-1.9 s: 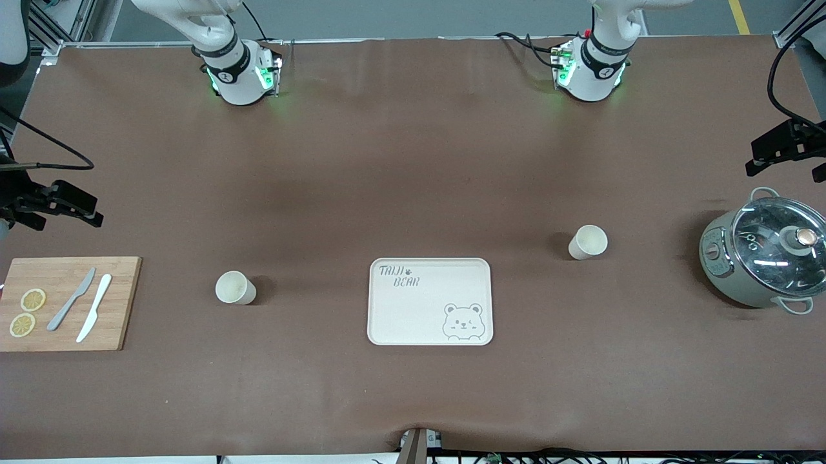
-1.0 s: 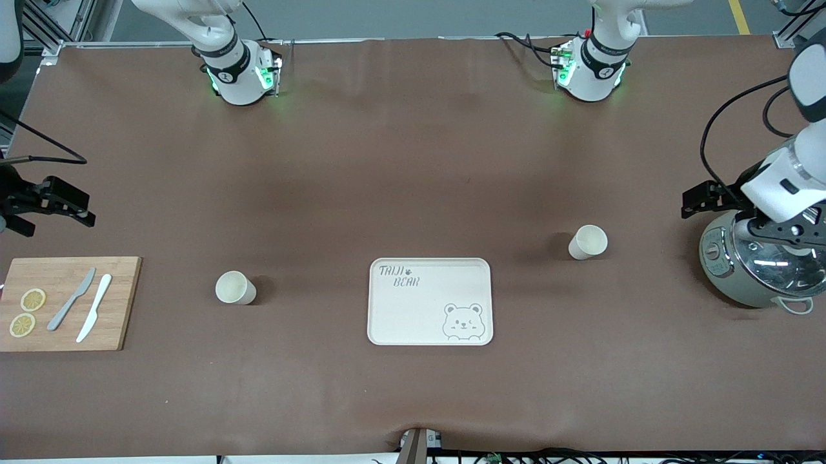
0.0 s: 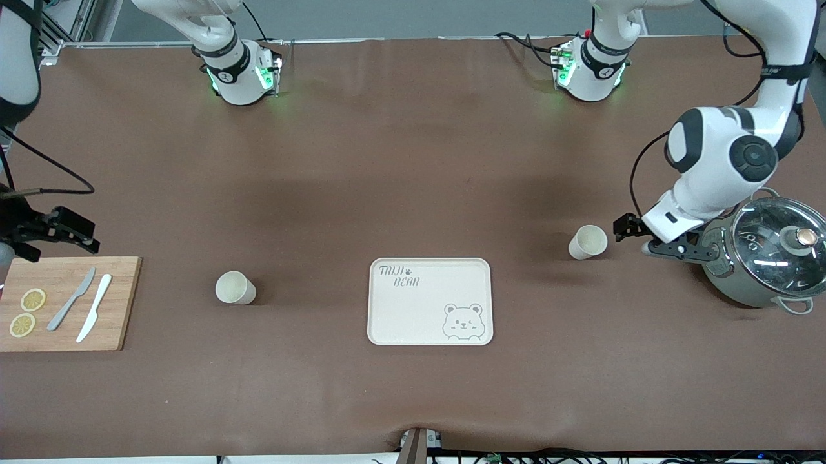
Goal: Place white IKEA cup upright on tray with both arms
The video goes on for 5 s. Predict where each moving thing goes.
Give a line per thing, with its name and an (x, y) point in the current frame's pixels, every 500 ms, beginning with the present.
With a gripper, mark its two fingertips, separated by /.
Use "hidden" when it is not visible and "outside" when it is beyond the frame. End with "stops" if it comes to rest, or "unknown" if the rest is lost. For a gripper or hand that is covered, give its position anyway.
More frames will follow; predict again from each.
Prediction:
white cup: (587, 242) (587, 242) (587, 242) (587, 242) (583, 249) (578, 256) (543, 264) (488, 272) (476, 277) (470, 278) (470, 278)
robot's left gripper: (620, 239)/(658, 244) (592, 243)/(629, 247) (587, 241)/(622, 244) (591, 240)/(625, 243) (599, 244)/(610, 245) (599, 259)/(601, 259) (549, 267)/(551, 267) (497, 272)/(498, 271) (488, 277)/(489, 277) (480, 279)/(481, 279) (475, 283)/(491, 279)
robot's right gripper: (42, 257)/(96, 249) (62, 273)/(113, 264) (86, 298)/(133, 291) (110, 306)/(153, 300) (154, 298)/(193, 292) (167, 297)/(205, 292) (172, 298)/(209, 293) (186, 299)/(222, 293) (192, 299)/(227, 292) (197, 299)/(231, 293) (201, 299)/(233, 293)

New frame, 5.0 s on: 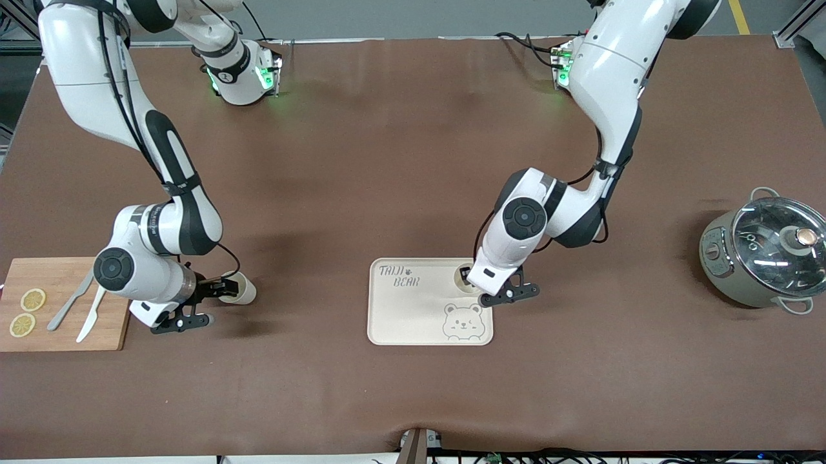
white cup: (235, 287) (234, 291) (234, 297) (288, 304) (341, 311) (380, 301) (390, 295) (395, 296) stops
robot's left gripper: (474, 282)/(492, 278) (485, 277)/(523, 267) (598, 303)/(640, 295) (665, 286)/(711, 280) (708, 241)/(761, 237) (697, 214)/(752, 217) (704, 204)/(759, 210) stops
robot's right gripper: (201, 299)/(233, 293) (217, 297)/(226, 296) (222, 299)/(223, 299) (286, 297)/(288, 297) (333, 308)/(334, 309) (374, 296)/(376, 297) (384, 290)/(385, 291) (386, 291)/(388, 292) (374, 289)/(396, 300) (340, 248)/(376, 265) (222, 146)/(268, 161)

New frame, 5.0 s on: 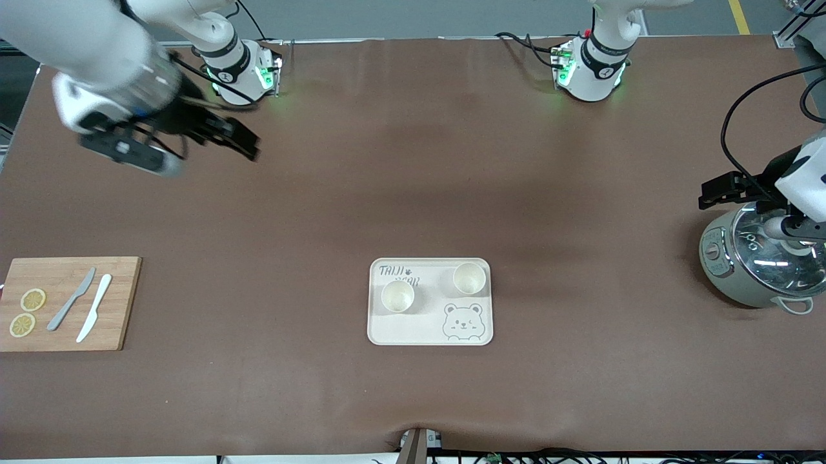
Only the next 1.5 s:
robot's right gripper: (207, 140)/(253, 154) (32, 142)/(85, 144) (0, 166)/(52, 165) (18, 178)/(69, 176)

